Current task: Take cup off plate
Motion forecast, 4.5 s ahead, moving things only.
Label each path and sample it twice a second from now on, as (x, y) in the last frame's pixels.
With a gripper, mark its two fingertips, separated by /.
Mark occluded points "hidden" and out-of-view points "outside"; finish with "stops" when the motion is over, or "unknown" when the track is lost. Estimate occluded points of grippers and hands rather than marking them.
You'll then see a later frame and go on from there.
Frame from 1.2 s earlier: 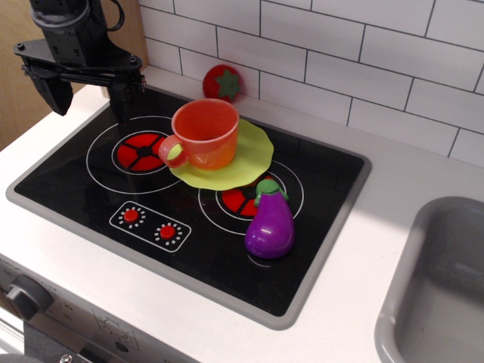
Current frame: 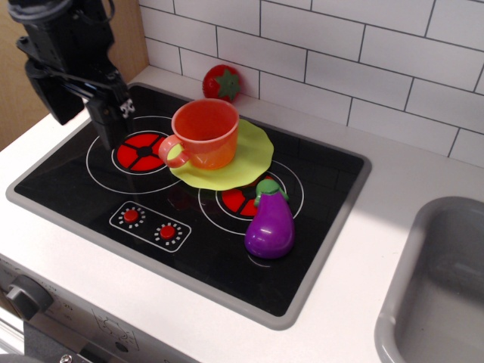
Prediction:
red plastic cup: (203, 135) (204, 134) (205, 134) (206, 134) (204, 123) (192, 143) (182, 181) (183, 197) stops
black robot gripper: (63, 124)/(112, 150) (94, 139)/(132, 160) (126, 154)/(152, 170) (158, 169)/(172, 180) (159, 163)/(170, 172) (141, 184)/(152, 195) (126, 224)/(137, 236) (124, 234)/(143, 255) (117, 218)/(145, 252) (104, 195)/(138, 237)

